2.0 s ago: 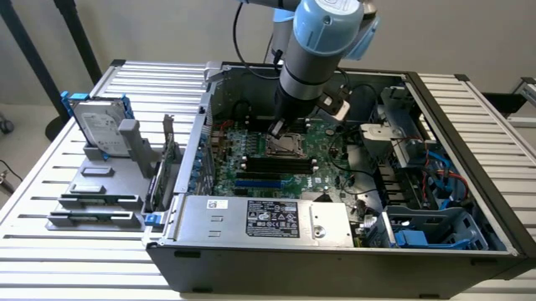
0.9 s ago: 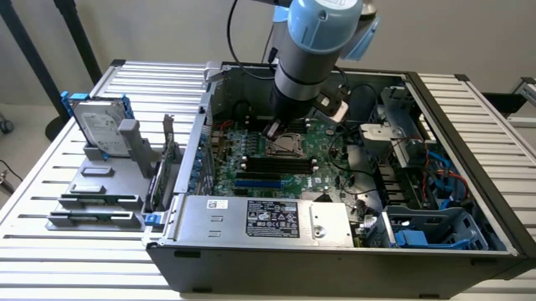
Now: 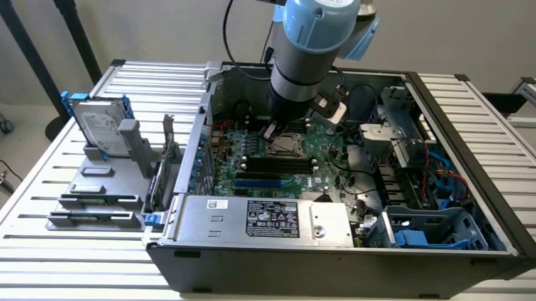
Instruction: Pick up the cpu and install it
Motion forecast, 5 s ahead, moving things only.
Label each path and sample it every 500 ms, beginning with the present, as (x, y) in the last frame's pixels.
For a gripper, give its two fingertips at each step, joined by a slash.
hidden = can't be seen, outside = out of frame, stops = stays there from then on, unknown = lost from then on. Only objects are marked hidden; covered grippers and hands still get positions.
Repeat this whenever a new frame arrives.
gripper: (277, 137)/(277, 137) (275, 139)/(275, 139) (275, 140)/(275, 139) (275, 142)/(275, 142) (271, 143)/(271, 143) (268, 144)/(268, 144) (268, 145)/(268, 145) (268, 146)/(268, 146) (268, 147)/(268, 147) (266, 150)/(266, 149) (263, 152)/(263, 151)

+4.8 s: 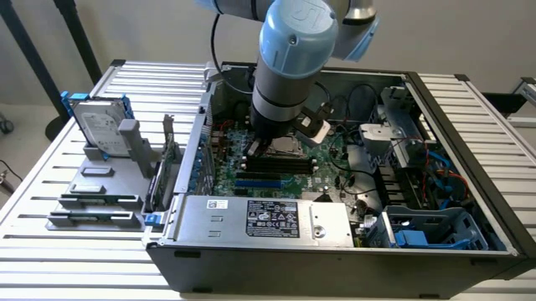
gripper: (263, 151)/(264, 151) (262, 151)/(263, 151) (262, 151)/(262, 151) (262, 147)/(262, 147) (262, 140)/(263, 139) (269, 139)/(269, 139) (270, 140)/(270, 140) (270, 143)/(270, 143) (270, 145)/(270, 145) (269, 148)/(269, 148) (269, 150)/(269, 149)

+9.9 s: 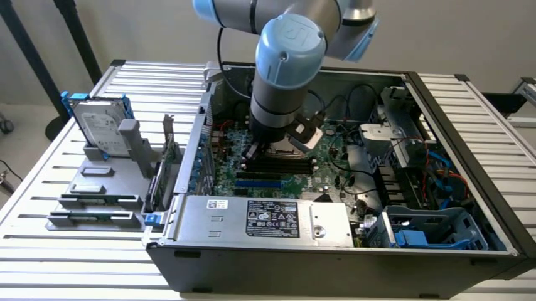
gripper: (262, 155)/(263, 155) (262, 156)/(263, 156) (262, 156)/(263, 156) (263, 151)/(263, 150) (262, 144)/(262, 144) (261, 138)/(261, 138) (261, 134)/(261, 134) stops

